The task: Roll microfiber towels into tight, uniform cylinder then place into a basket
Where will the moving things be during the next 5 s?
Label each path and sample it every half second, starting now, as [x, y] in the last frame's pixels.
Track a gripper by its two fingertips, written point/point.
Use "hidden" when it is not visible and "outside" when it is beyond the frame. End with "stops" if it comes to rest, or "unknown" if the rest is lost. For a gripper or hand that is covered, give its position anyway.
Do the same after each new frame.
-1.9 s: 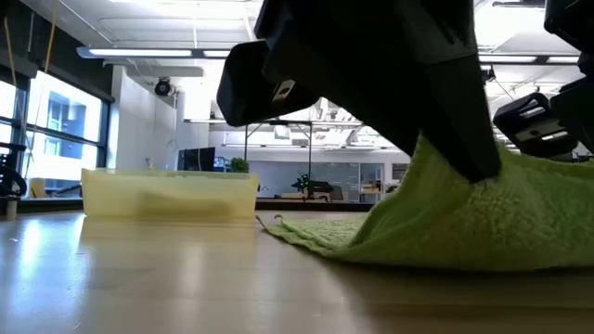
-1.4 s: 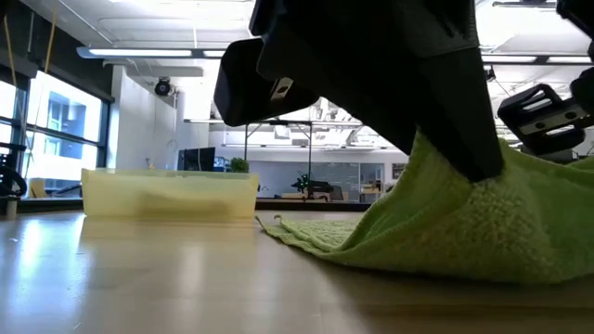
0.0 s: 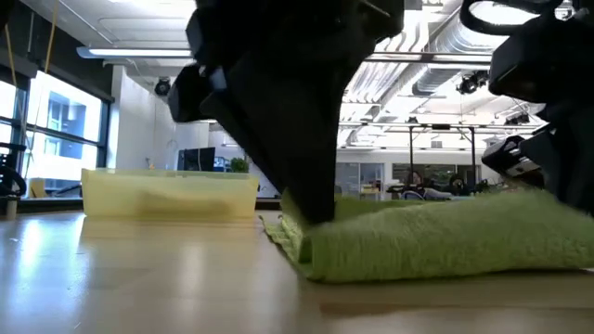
green microfiber towel: [436, 238] [436, 242] [435, 246] [434, 245] [433, 240] [432, 234] [404, 229] [377, 225] [360, 222] stops
left gripper: [320, 224]/[310, 221] [326, 234]/[313, 229] [331, 244]/[316, 238] [301, 229]/[280, 221] [219, 174]/[185, 167] [136, 120]/[90, 112] [158, 102]/[128, 95] [180, 85]/[166, 79] [209, 98]/[207, 90] [249, 156]/[253, 144] [289, 214]/[299, 198]
right gripper: [586, 215]/[577, 211] [568, 221]/[559, 217] [551, 227]/[541, 223] [542, 233]/[532, 228] [548, 236]/[536, 231] [553, 240]/[541, 234] [514, 242]/[503, 231] [475, 243]/[464, 228] [450, 244]/[439, 226] [445, 242]/[436, 225] [440, 241]/[432, 225]

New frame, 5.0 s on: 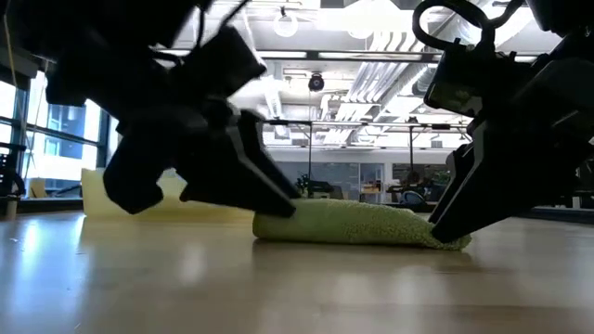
left gripper: [289, 214]/[299, 198] [285, 224]/[290, 216] [282, 228]/[285, 224] [274, 215]/[278, 210] [263, 213]/[269, 207] [249, 193]/[254, 188] [249, 195]/[258, 185] [261, 220]/[277, 200] [269, 240]/[289, 215] [265, 239]/[277, 226] [273, 232]/[279, 226]
right gripper: [440, 241]/[432, 225] [441, 243]/[431, 225] [440, 243]/[433, 228] [468, 234]/[460, 225] [467, 237]/[458, 227] [461, 241]/[452, 231] [458, 241]/[449, 231] [453, 240]/[445, 230] [449, 238]/[441, 229] [448, 207]/[442, 199] [442, 112]/[438, 101]

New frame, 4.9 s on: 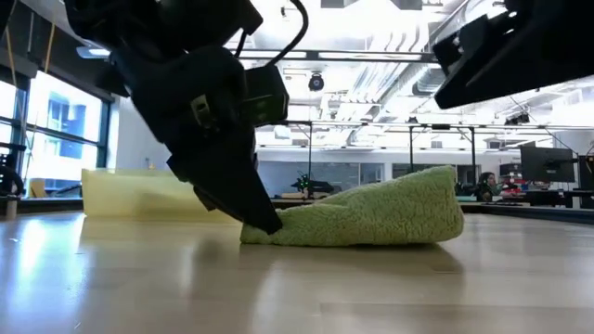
green microfiber towel: [360, 214] [359, 213] [357, 215] [355, 219] [355, 218] [355, 216] [345, 225] [346, 225] [353, 223] [367, 227] [372, 227]
left gripper: [273, 232]/[279, 226] [271, 232]/[277, 226] [269, 232]/[274, 227] [267, 233]/[272, 227] [267, 233]/[273, 227] [267, 232]/[273, 227] [267, 232]/[273, 227] [271, 226]/[276, 221] [273, 209]/[278, 204] [242, 187]/[250, 179] [245, 204]/[268, 185]
right gripper: [442, 106]/[443, 95] [444, 135]/[420, 124] [447, 171]/[408, 155] [453, 212]/[419, 186] [470, 230]/[451, 206] [426, 103]/[419, 93] [437, 247]/[408, 210] [428, 251]/[416, 217] [427, 248]/[427, 222] [456, 255]/[447, 240] [456, 253]/[446, 239]

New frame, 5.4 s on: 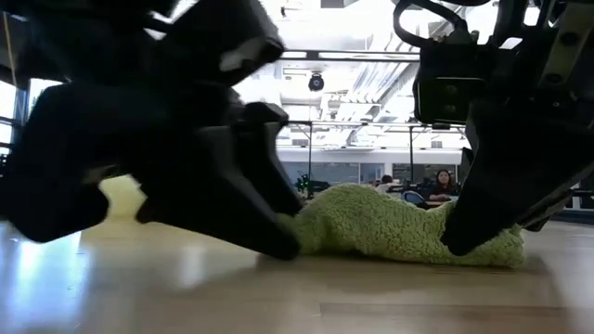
green microfiber towel: [382, 228] [364, 233] [369, 228] [370, 226] [366, 227] [363, 229] [357, 231] [343, 234] [334, 232] [333, 231] [339, 232]
left gripper: [291, 255]/[300, 215] [260, 257]/[270, 242] [276, 225]/[282, 218] [284, 211]/[288, 207] [282, 214]/[287, 209] [282, 215]/[287, 210] [283, 215]/[288, 211] [237, 215]/[226, 225] [218, 185]/[215, 187] [198, 193]/[221, 182] [200, 240]/[230, 212]
right gripper: [455, 253]/[445, 239] [494, 214]/[477, 196] [536, 156]/[492, 148] [537, 176]/[483, 163] [529, 203]/[464, 181] [514, 221]/[455, 191] [488, 256]/[450, 213] [462, 258]/[448, 221] [449, 252]/[443, 231] [447, 250]/[438, 237] [445, 250]/[436, 237]

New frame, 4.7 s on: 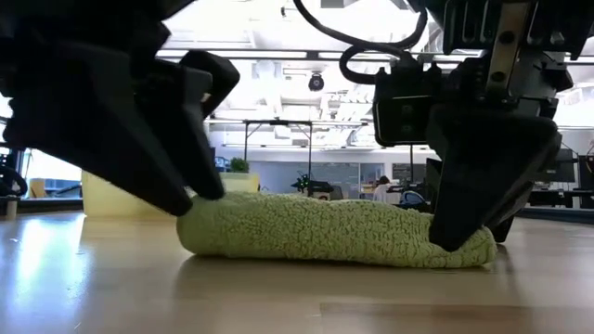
green microfiber towel: [334, 232] [342, 233] [355, 224] [316, 225] [317, 224] [316, 225] [314, 228] [304, 223] [307, 225] [305, 221] [301, 224]
left gripper: [183, 212]/[215, 198] [212, 258]/[240, 221] [247, 243]/[253, 233] [203, 238]/[210, 227] [223, 235]/[226, 226] [231, 234]/[233, 225] [237, 234]/[239, 225] [230, 225]/[230, 218] [228, 227]/[229, 221] [226, 228]/[228, 222] [224, 226]/[221, 221]
right gripper: [446, 250]/[437, 237] [445, 250]/[435, 237] [470, 193]/[449, 187] [508, 95]/[457, 93] [453, 175]/[417, 157] [436, 217]/[408, 193] [428, 246]/[406, 221] [411, 250]/[395, 210] [446, 253]/[432, 221] [458, 179]/[407, 170] [407, 231]/[383, 202]

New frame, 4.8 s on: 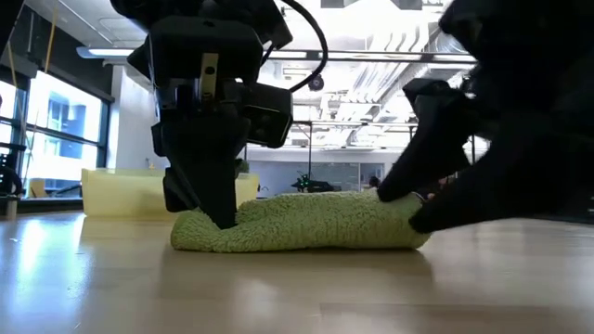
green microfiber towel: [303, 224] [299, 225] [296, 225] [294, 224] [300, 224] [305, 223] [273, 222] [269, 220] [264, 224] [263, 222] [258, 220]
left gripper: [226, 228]/[228, 222] [221, 224]/[211, 220] [197, 209]/[192, 210] [165, 188]/[185, 188] [186, 205]/[208, 192] [205, 234]/[221, 218] [156, 227]/[173, 220] [170, 223]/[182, 215] [184, 222]/[193, 214] [182, 208]/[193, 202] [154, 195]/[174, 190]
right gripper: [416, 228]/[383, 197] [394, 236]/[383, 209] [382, 240]/[381, 222] [381, 237]/[375, 226] [379, 233]/[371, 224] [395, 216]/[382, 207] [450, 154]/[409, 148] [411, 182]/[378, 164] [373, 234]/[358, 205] [362, 243]/[355, 221] [364, 236]/[358, 223]

